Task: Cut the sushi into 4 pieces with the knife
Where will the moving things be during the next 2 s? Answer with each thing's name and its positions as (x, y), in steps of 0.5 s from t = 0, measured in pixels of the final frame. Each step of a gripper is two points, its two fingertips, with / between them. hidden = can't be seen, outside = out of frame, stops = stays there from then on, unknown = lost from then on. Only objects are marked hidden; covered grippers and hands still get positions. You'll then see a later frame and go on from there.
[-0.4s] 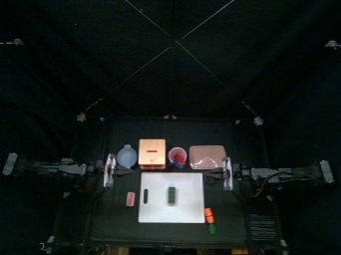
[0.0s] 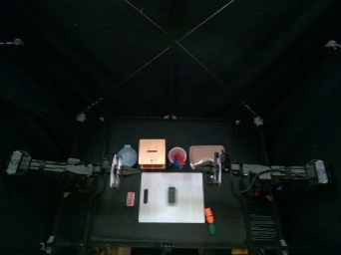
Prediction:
left gripper: (141, 171)/(141, 172) (148, 170)/(148, 171) stops
right gripper: (195, 167)/(195, 169) (178, 158)/(176, 170) (177, 157)/(176, 169) (177, 157)/(176, 167) (176, 156)/(176, 166)

